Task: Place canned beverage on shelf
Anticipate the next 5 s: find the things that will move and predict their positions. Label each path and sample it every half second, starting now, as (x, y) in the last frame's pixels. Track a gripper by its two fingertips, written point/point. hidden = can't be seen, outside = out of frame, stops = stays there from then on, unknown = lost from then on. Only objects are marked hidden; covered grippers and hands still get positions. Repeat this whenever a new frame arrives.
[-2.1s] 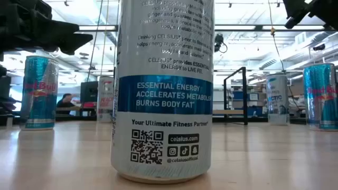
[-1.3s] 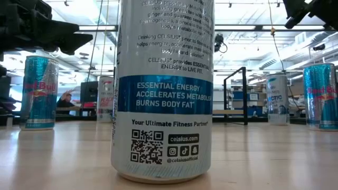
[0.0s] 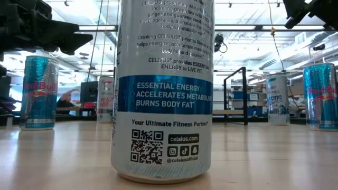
robot's left gripper: (93, 38)/(79, 29) (93, 38)/(79, 29) (93, 38)/(79, 29) (93, 38)/(79, 30) (93, 38)/(79, 30) (93, 38)/(79, 30) (93, 38)/(79, 29) (93, 38)/(79, 29) (93, 38)/(79, 30) (93, 39)/(79, 30) (91, 22)/(85, 10)
robot's right gripper: outside outside outside outside outside outside/(269, 2) (277, 11)/(279, 25) (278, 34)/(284, 43) (266, 43)/(275, 50) (263, 40)/(272, 48) (265, 39)/(274, 48)

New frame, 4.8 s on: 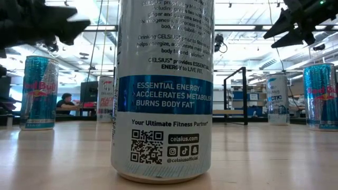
white and blue Celsius Arctic can: (278, 99) (278, 99) (278, 99) (278, 99) (276, 99) (269, 85) (249, 60) (226, 46) (219, 68) (215, 85) (216, 90)
robot's left gripper: (90, 20)/(77, 9) (92, 23)/(88, 10) (96, 30)/(92, 18) stops
robot's right gripper: (263, 38)/(271, 47) (268, 52)/(280, 58) (268, 69)/(282, 71) (268, 78)/(283, 78) (270, 81)/(282, 80) (261, 69)/(271, 69) (249, 34)/(259, 34) (226, 33)/(233, 33) (215, 53)/(220, 54) (214, 73)/(219, 74) (214, 74)/(219, 75)

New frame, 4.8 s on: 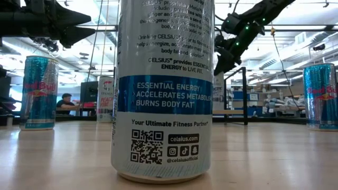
robot's left gripper: (96, 31)/(92, 20) (96, 32)/(92, 20) (96, 32)/(92, 20) (96, 32)/(92, 20) (96, 32)/(92, 20) (96, 31)/(92, 21) (95, 26)/(91, 12) (95, 21)/(89, 5) (95, 21)/(90, 5) (94, 24)/(95, 11) (101, 27)/(107, 21)
robot's right gripper: (214, 74)/(218, 75) (214, 75)/(219, 76) (213, 74)/(218, 75) (214, 75)/(218, 75) (211, 73)/(217, 73) (213, 57)/(218, 58) (211, 48)/(216, 51) stops

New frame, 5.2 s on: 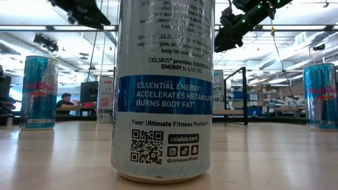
white Celsius Peach Vibe can: (106, 100) (106, 100) (106, 100) (106, 100) (106, 100) (106, 100) (106, 100) (106, 100) (107, 88) (108, 71) hidden
robot's left gripper: (106, 29)/(112, 25) (117, 19)/(122, 15) (117, 19)/(123, 14) (112, 44)/(119, 45) (107, 67)/(113, 68) (109, 77)/(115, 77) (106, 84)/(112, 84) (107, 84)/(112, 84) (108, 76)/(112, 75) (109, 50)/(114, 49) (118, 24)/(124, 22)

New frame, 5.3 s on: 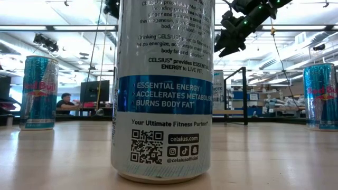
robot's left gripper: (131, 25)/(137, 22) (153, 50)/(157, 47) (157, 70)/(162, 69) (159, 72)/(163, 71) (159, 72)/(163, 71) (159, 72)/(163, 71) (160, 71)/(164, 70) (161, 63)/(166, 62) (154, 47)/(158, 44) (146, 43)/(149, 40) (144, 43)/(148, 40)
robot's right gripper: (213, 51)/(219, 56) (213, 51)/(219, 56) (205, 46)/(210, 52) (204, 47)/(209, 53) (204, 47)/(209, 53) (205, 47)/(209, 53) (205, 46)/(209, 53) (203, 44)/(208, 51) (191, 41)/(195, 48) (170, 50)/(175, 55) (160, 64)/(166, 67)

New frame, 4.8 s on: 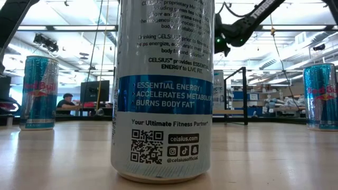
robot's left gripper: (144, 44)/(148, 40) (144, 44)/(149, 40) (145, 43)/(149, 40) (144, 44)/(149, 40) (144, 44)/(149, 40) (145, 43)/(149, 40) (145, 43)/(149, 40) (145, 43)/(149, 40) (141, 51)/(145, 47) (141, 75)/(144, 73) (146, 81)/(150, 80)
robot's right gripper: (164, 59)/(169, 63) (159, 66)/(165, 69) (157, 65)/(164, 68) (158, 66)/(166, 69) (159, 67)/(166, 70) (159, 69)/(166, 72) (159, 69)/(165, 72) (164, 74)/(170, 76) (169, 55)/(175, 57) (179, 35)/(184, 38) (180, 33)/(185, 37)

